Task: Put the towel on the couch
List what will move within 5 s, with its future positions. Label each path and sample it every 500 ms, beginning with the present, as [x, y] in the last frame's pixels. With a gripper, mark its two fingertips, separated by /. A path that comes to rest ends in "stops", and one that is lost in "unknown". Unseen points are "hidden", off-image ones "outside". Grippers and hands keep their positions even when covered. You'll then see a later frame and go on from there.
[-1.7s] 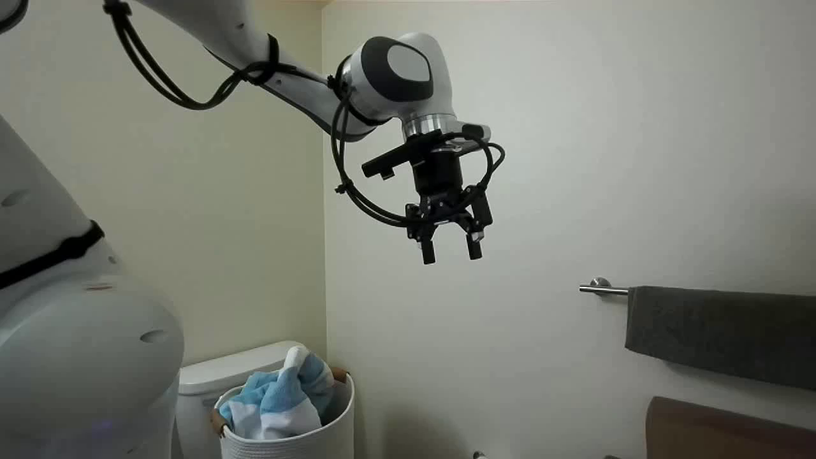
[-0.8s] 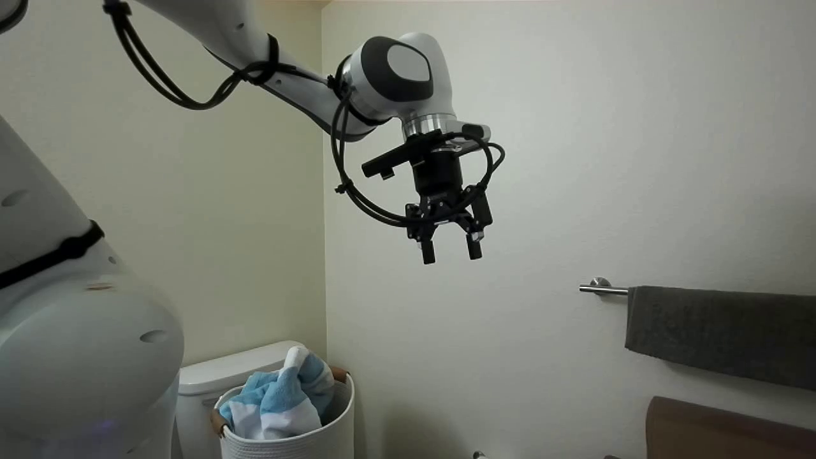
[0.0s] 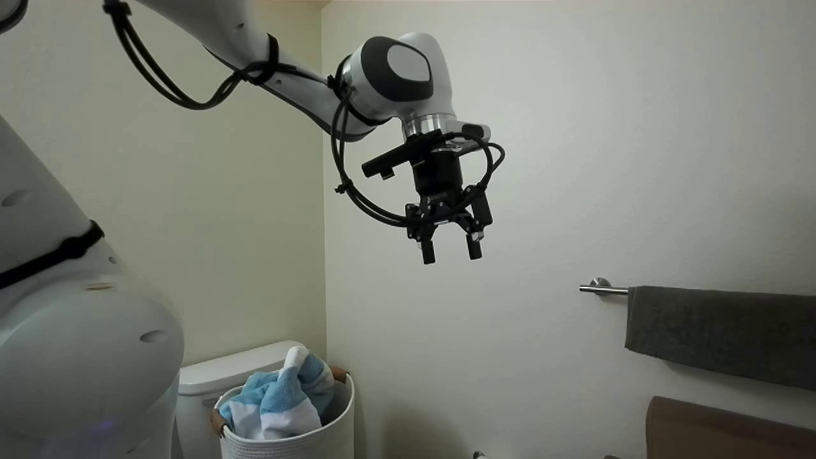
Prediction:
gripper: [475, 259]/[432, 264] [475, 259]/[432, 264] [475, 257]/[434, 262] [451, 277]/[418, 281] [392, 298]/[362, 300] [338, 319]/[309, 317] [308, 343]/[278, 339] [297, 363]/[265, 361] [325, 359]/[295, 365] [320, 371]/[290, 376] [316, 377]/[295, 378]

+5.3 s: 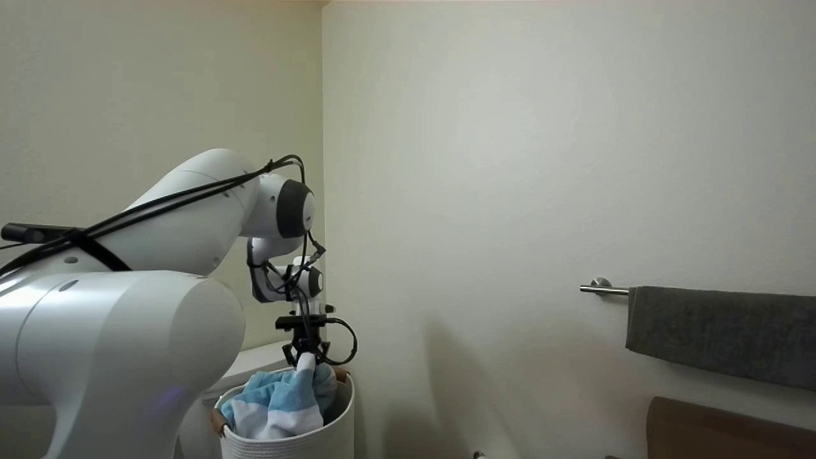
blue and white striped towel: [284, 402] [285, 400] [288, 391] [295, 375] [328, 339] [350, 313] [358, 301] [369, 289] [410, 257] [454, 227] [558, 208]
gripper: [314, 378]/[301, 379] [307, 381]/[302, 381] [314, 357]/[309, 357] [323, 307]/[318, 308] [342, 255]/[337, 256] [354, 210]/[349, 213] [355, 211]/[351, 214] [367, 201]/[363, 203] [398, 159]/[394, 162] [443, 106]/[438, 111] [523, 35]/[516, 44]

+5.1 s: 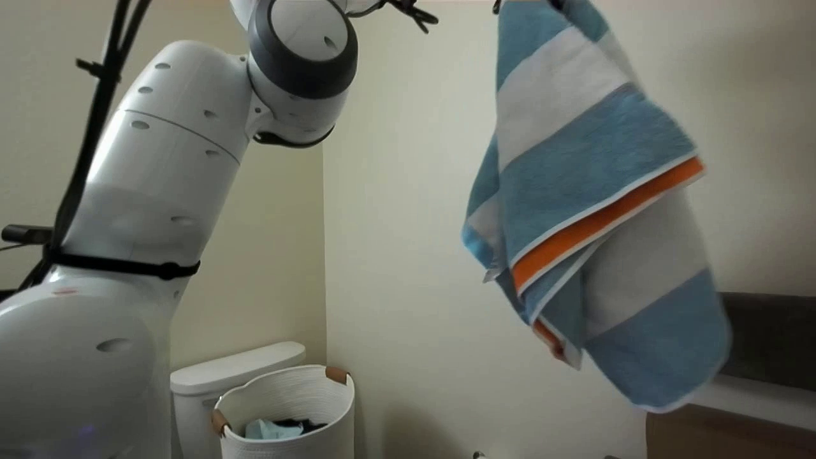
blue and white striped towel: [594, 204] [676, 204] [601, 254] [644, 299] [692, 340] [715, 364] [733, 367] [749, 364] [690, 342] [633, 320] [654, 341]
gripper: [558, 7]/[550, 18] outside [571, 83]/[565, 90] [616, 123]/[610, 130] [678, 140]/[669, 147] [709, 163]/[701, 170] [742, 141]/[734, 149] [754, 133]/[747, 142] [664, 144]/[661, 151] [618, 140]/[617, 146] [624, 133]/[623, 141]

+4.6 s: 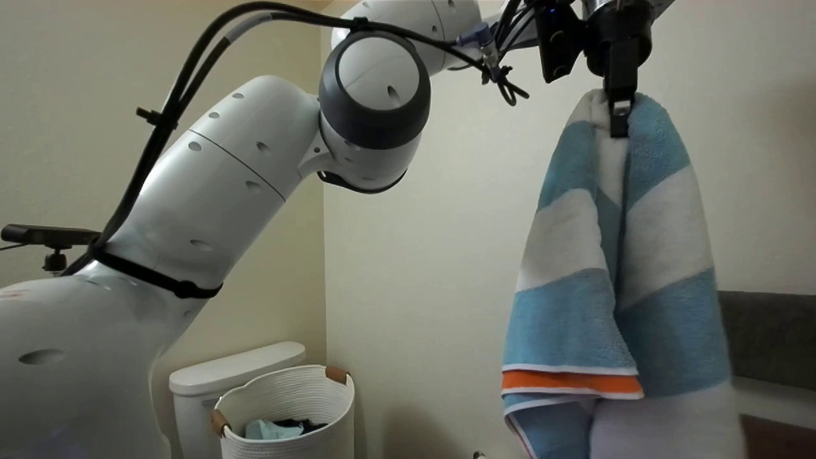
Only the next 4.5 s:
blue and white striped towel: [622, 316] [662, 347] [702, 378] hidden hidden hidden hidden hidden hidden hidden
gripper: [623, 136]/[622, 143] [625, 138]/[624, 146] [689, 184]/[687, 191] [755, 190]/[754, 193] [799, 187]/[801, 187] outside [778, 183]/[797, 183] [668, 170]/[684, 195] [635, 133]/[652, 164] [626, 119]/[642, 148]

